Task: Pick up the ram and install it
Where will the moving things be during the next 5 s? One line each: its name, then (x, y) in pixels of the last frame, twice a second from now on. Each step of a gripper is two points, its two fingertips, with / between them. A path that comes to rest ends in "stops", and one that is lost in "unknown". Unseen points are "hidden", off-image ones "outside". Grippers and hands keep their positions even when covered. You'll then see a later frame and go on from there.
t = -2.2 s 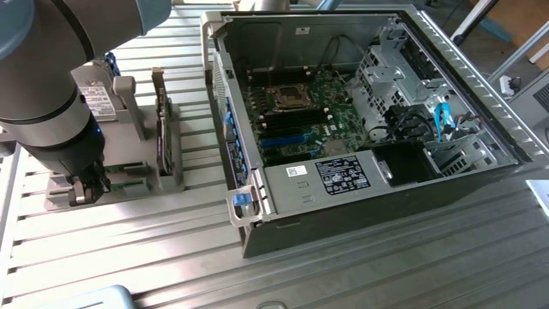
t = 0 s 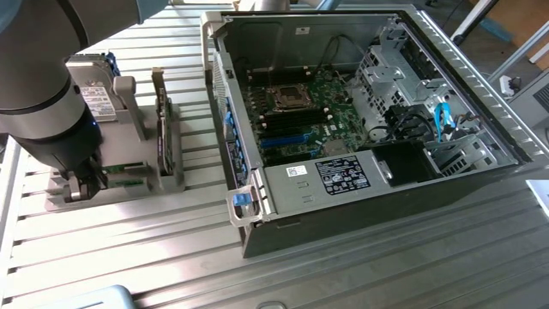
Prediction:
green RAM stick: (94, 186) (91, 183) (87, 179) (83, 175) (78, 169) (73, 164) (64, 154) (56, 145) (47, 135) (39, 125) (31, 116)
gripper: (99, 183)/(99, 185) (97, 180)/(97, 182) (94, 176)/(94, 178) (89, 171)/(89, 173) (85, 165)/(85, 167) (79, 158)/(79, 160) (72, 149)/(72, 151) (65, 141)/(65, 143) (55, 129)/(55, 131) (47, 119)/(47, 122) (38, 108)/(38, 111)

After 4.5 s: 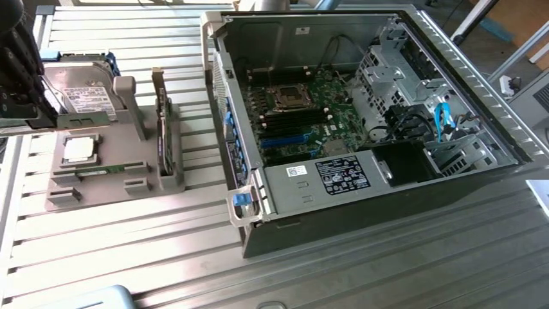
green RAM stick: (39, 125) (31, 116) (23, 106) (16, 96) (8, 86) (18, 82) (41, 80) (63, 79) (87, 78) (116, 76) (146, 75)
gripper: (47, 119)/(47, 122) (38, 108)/(38, 111) (30, 98)/(30, 101) (22, 88)/(21, 91) (13, 78)/(13, 80) (12, 76)/(11, 79) (30, 75)/(30, 77) (54, 73)/(54, 76) (98, 71)/(98, 73) (132, 68)/(132, 71) (158, 67)/(158, 69)

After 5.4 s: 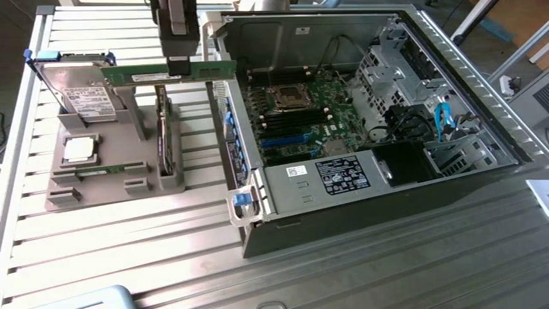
green RAM stick: (170, 74) (184, 73) (192, 74) (198, 75) (217, 74) (245, 73) (275, 71) (296, 70) (317, 70) (339, 69) (357, 69)
gripper: (174, 66)/(174, 69) (193, 66)/(194, 68) (200, 67)/(200, 69) (205, 68)/(206, 70) (224, 67)/(224, 69) (248, 65)/(248, 67) (278, 64)/(278, 66) (298, 63)/(299, 65) (321, 62)/(322, 64) (344, 61)/(345, 63) (369, 61)/(370, 63)

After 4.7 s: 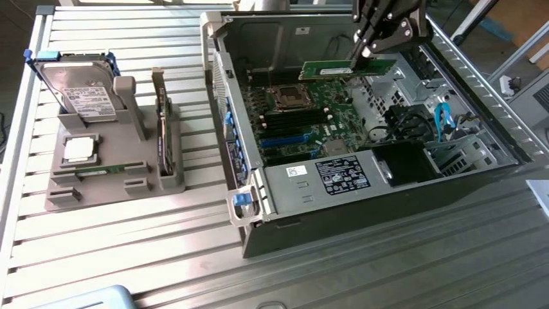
green RAM stick: (347, 69) (363, 69) (379, 69) (387, 70) (390, 70) (389, 66) (384, 59) (378, 51) (374, 45) stops
gripper: (352, 61)/(353, 63) (375, 61)/(376, 63) (388, 62)/(389, 64) (397, 62)/(398, 64) (401, 62)/(402, 64) (396, 56)/(397, 58) (386, 42)/(387, 43) (382, 36)/(383, 38) (382, 36)/(383, 38) (382, 36)/(383, 38) (378, 41)/(379, 42)

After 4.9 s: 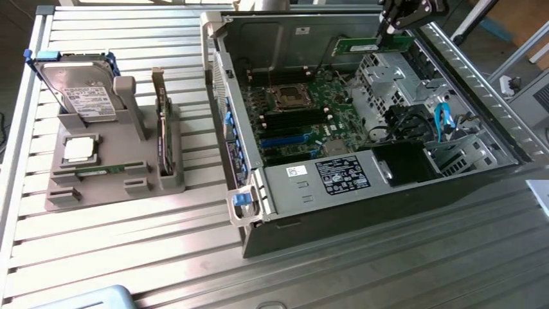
green RAM stick: (372, 45) (364, 52) (356, 57) (347, 60) (342, 63) (339, 66) (335, 70) (330, 74) (326, 78) (321, 83) (317, 87)
gripper: (380, 39)/(380, 41) (371, 46)/(372, 47) (363, 48)/(363, 50) (351, 53)/(352, 54) (348, 55)/(349, 57) (345, 58)/(346, 60) (340, 63)/(341, 64) (336, 67)/(337, 68) (329, 72)/(330, 74) (326, 77)/(327, 78) (321, 82)/(321, 84)

